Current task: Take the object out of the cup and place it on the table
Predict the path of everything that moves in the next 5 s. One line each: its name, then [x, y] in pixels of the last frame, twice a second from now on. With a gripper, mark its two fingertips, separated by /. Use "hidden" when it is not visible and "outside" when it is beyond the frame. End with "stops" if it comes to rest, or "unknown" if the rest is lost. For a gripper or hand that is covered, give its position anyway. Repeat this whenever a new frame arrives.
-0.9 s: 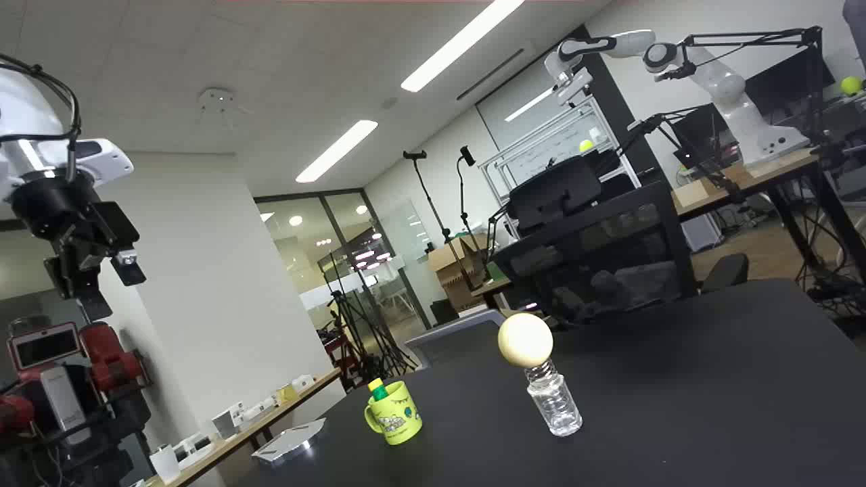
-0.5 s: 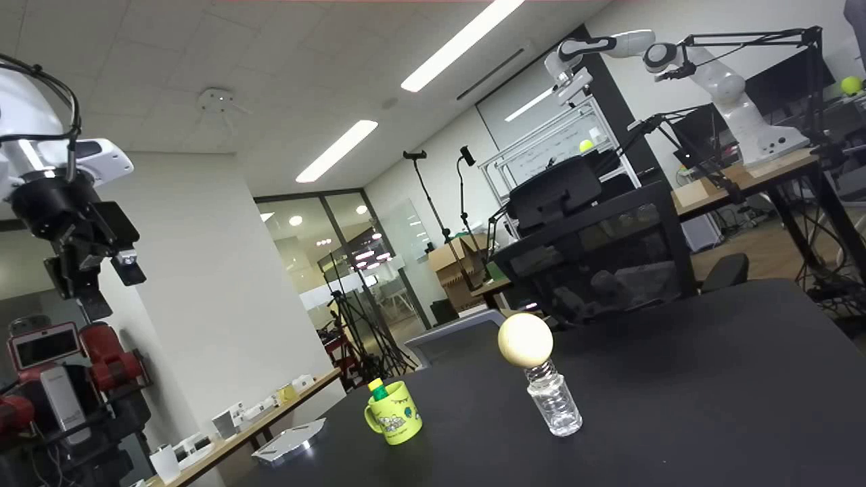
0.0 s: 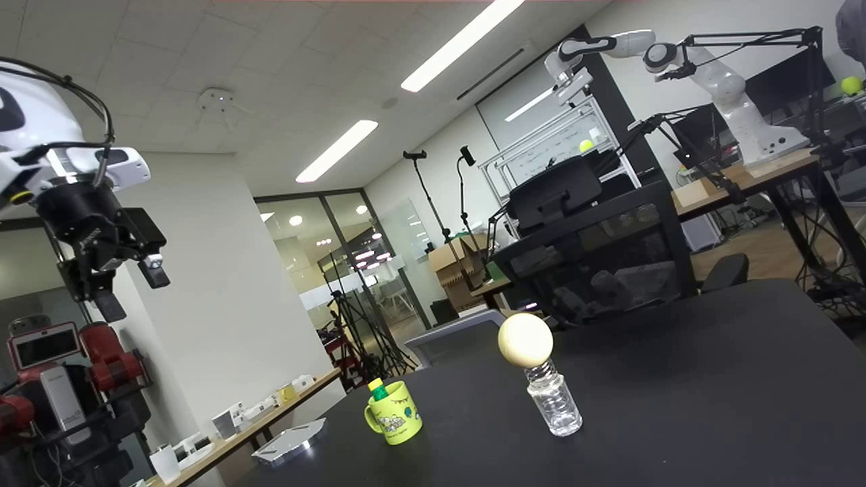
gripper: [160, 285]/[120, 317] [250, 301]/[197, 335] [326, 297]/[285, 332] [335, 296]/[296, 330] [368, 292]/[335, 323] [385, 313]/[355, 342] [383, 348]/[353, 375] [382, 363]/[350, 385] [391, 366]/[359, 387] [393, 381]/[368, 396] [385, 388]/[372, 395]

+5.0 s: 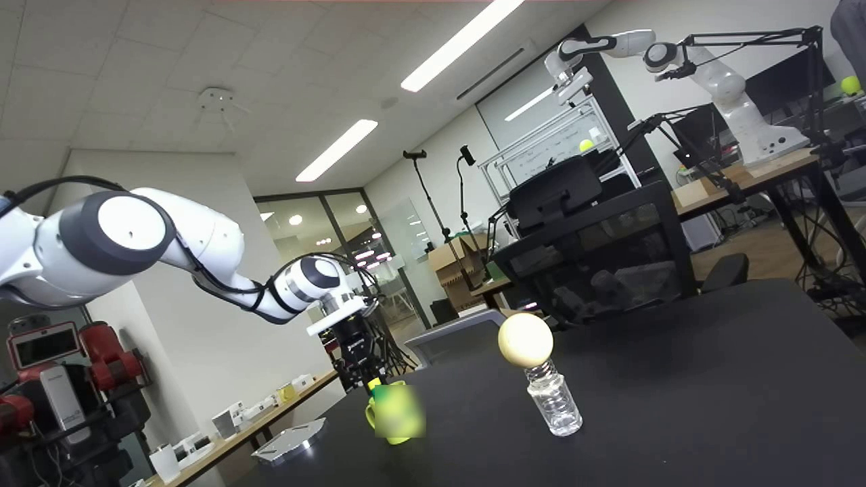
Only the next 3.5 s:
green and yellow glue stick: [387, 407] [373, 376] [376, 322] [404, 312] [424, 340] [435, 356] [444, 370] [449, 377]
gripper: [385, 388]/[372, 395] [371, 359]/[359, 367] [373, 302]/[362, 311] [401, 296]/[390, 305] [422, 324]/[411, 332] [438, 346]/[427, 354] [447, 360]/[435, 367] [448, 340]/[423, 355]

